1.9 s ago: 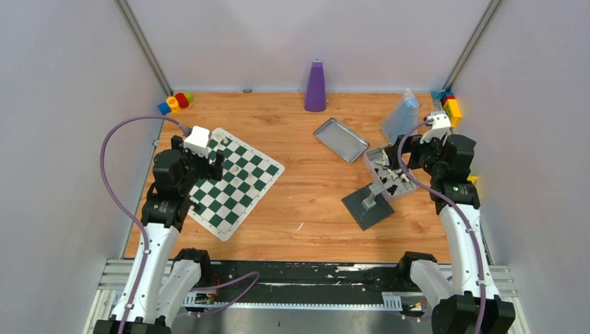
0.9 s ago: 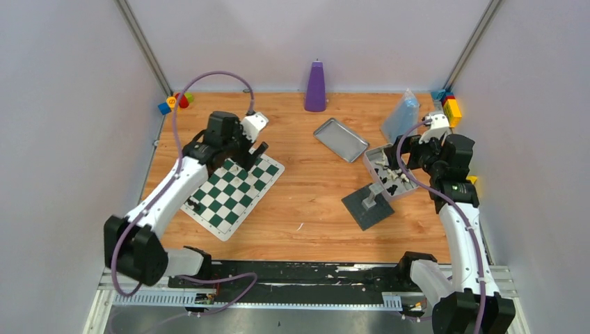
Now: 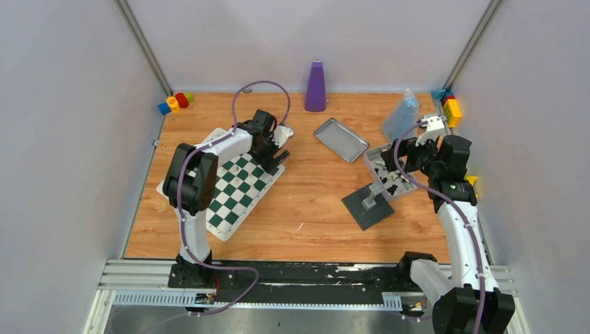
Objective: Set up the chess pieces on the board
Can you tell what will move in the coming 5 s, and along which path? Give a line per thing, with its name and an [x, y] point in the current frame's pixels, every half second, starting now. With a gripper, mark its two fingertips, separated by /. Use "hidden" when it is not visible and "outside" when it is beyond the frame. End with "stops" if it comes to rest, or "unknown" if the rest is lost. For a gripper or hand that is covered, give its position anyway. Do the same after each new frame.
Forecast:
green and white chessboard: [221, 181] [223, 181] [245, 186] [263, 193] [272, 197] [272, 197] [273, 197] [281, 199] [286, 202] stops
white chess piece: hidden hidden hidden [258, 175] hidden [259, 175] hidden hidden hidden hidden [278, 179]
white chess piece: [218, 170] hidden hidden hidden [276, 185] [276, 185] [276, 185] [286, 188] hidden [293, 192] [293, 192]
white chess piece: [233, 180] [235, 180] [256, 188] [274, 199] [282, 204] [282, 204] [283, 204] [289, 208] [293, 212] stops
white chess piece: [246, 174] [248, 174] [271, 185] [289, 200] [298, 206] [298, 206] [298, 206] [304, 213] [307, 218] stops
white chess piece: [249, 187] [251, 187] [270, 198] [286, 213] [293, 219] [293, 219] [294, 219] [298, 226] [299, 231] stops
robot's left gripper: [260, 157]/[273, 171] [266, 160]/[279, 174] [292, 173]/[301, 191] [325, 193]/[326, 214] [318, 182]/[321, 205] [304, 157]/[316, 175] [304, 160]/[313, 179] [320, 167]/[326, 189] [329, 175]/[332, 198] [324, 168]/[329, 192] [291, 141]/[303, 165]
robot's right gripper: [381, 153]/[407, 147] [381, 154]/[406, 148] [381, 154]/[406, 148] [380, 154]/[406, 148] [380, 155]/[405, 148] [380, 155]/[405, 148] [379, 155]/[404, 148] [379, 155]/[404, 148] [379, 155]/[404, 149] [382, 155]/[408, 152] [393, 164]/[408, 164]

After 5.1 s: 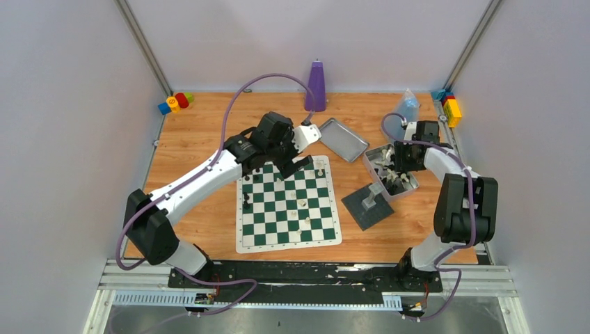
metal tin of chess pieces: [391, 173] [384, 166] [367, 153] [356, 152] [357, 160] stops
silver tin lid: [341, 139] [337, 137] [321, 130] [314, 126] stops
dark baseplate with grey bricks: [368, 206] [362, 208] [362, 208] [362, 208] [363, 209] [363, 209] [366, 210] [395, 213] [410, 212] stops
robot's left gripper: [286, 143]/[298, 167] [275, 144]/[288, 167] [264, 140]/[280, 162] [264, 139]/[279, 160] [265, 138]/[280, 159] [256, 136]/[273, 155] [228, 125]/[249, 141] [229, 127]/[251, 143] [229, 127]/[250, 143] [240, 140]/[258, 156] [245, 139]/[263, 156]
robot's right gripper: [396, 169]/[407, 168] [396, 165]/[398, 165] [380, 150]/[381, 150] [369, 151]/[371, 151] [366, 163]/[378, 161] [347, 164]/[361, 153] [350, 205]/[354, 195] [383, 203]/[388, 194] [390, 183]/[401, 172] [360, 160]/[371, 155] [356, 172]/[361, 169]

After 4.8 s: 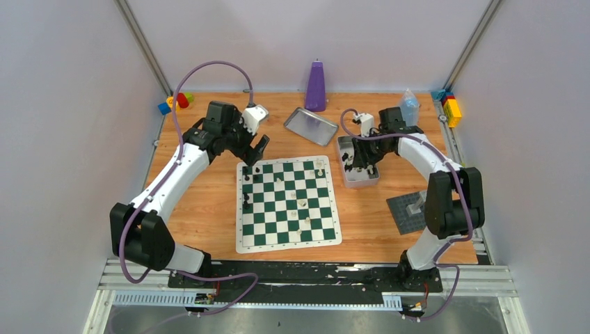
white chess piece: [278, 179] hidden hidden hidden hidden [278, 179] [291, 166] [303, 164] [308, 166] stops
robot's left gripper: [244, 140]/[262, 156] [253, 141]/[269, 158] [278, 162]/[288, 182] [274, 171]/[283, 183] [276, 176]/[281, 183] [279, 179]/[281, 182] [292, 163]/[293, 164] [306, 164]/[306, 165] [310, 166]/[310, 167] [309, 164]/[311, 167] [299, 158]/[307, 170]
robot's right gripper: [354, 165]/[360, 161] [360, 186]/[365, 183] [363, 194]/[369, 190] [361, 186]/[367, 183] stops

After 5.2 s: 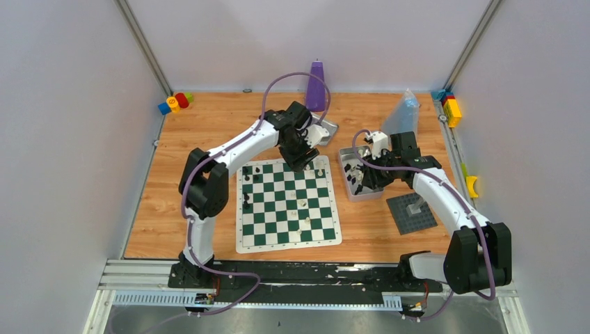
white chess piece: [293, 192] [293, 192] [293, 192] [295, 191] [307, 186] [311, 184] [311, 184] hidden hidden hidden hidden
robot's left gripper: [294, 162]/[301, 173] [296, 181]/[302, 190] [293, 190]/[298, 198] [297, 192]/[298, 192] [313, 187]/[313, 187] [314, 184]/[314, 185] [310, 178]/[317, 189] [297, 185]/[303, 198] [297, 204]/[300, 215] [294, 208]/[297, 216] [302, 203]/[302, 203]

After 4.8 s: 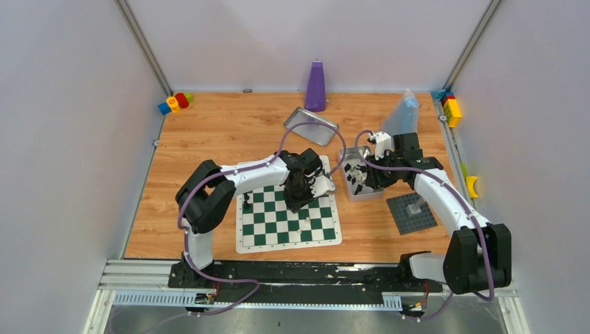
white chess piece: [293, 213] [307, 197] [311, 193] [312, 193] hidden hidden hidden hidden hidden hidden hidden
white chess piece: [307, 220] [307, 220] [307, 220] [307, 220] [307, 220] [307, 220] [313, 222] [319, 225] [325, 227] [326, 229] [328, 232]
robot's left gripper: [296, 211]/[296, 212] [313, 191]/[313, 191] [313, 194]/[313, 194] [314, 189]/[316, 195] [309, 185]/[312, 198] [308, 204]/[310, 217] [310, 214]/[312, 225] [310, 220]/[310, 221] [329, 227]/[329, 228] [331, 234]/[331, 234] [332, 228]/[331, 239]

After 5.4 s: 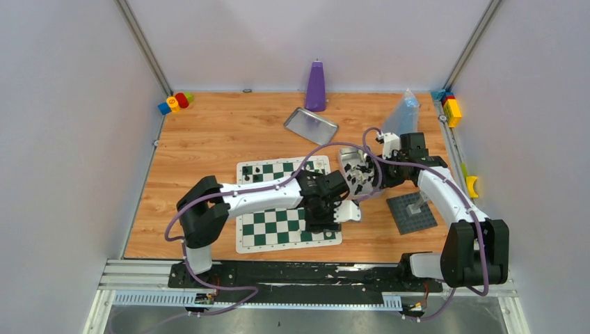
white chess piece: [299, 232] [299, 232] [299, 231] [302, 230] [314, 233] stops
robot's left gripper: [317, 216]/[317, 232] [296, 221]/[296, 236] [298, 226]/[298, 235] [303, 229]/[303, 230] [319, 231]/[319, 231] [320, 234]/[320, 236] [320, 233]/[319, 237] [319, 220]/[319, 236] [313, 197]/[314, 216] stops
robot's right gripper: [373, 184]/[380, 182] [373, 184]/[380, 182] [373, 184]/[380, 182] [373, 185]/[380, 183] [373, 186]/[380, 184] [373, 186]/[380, 184] [373, 186]/[380, 184] [370, 178]/[377, 175] [362, 171]/[367, 169] stops

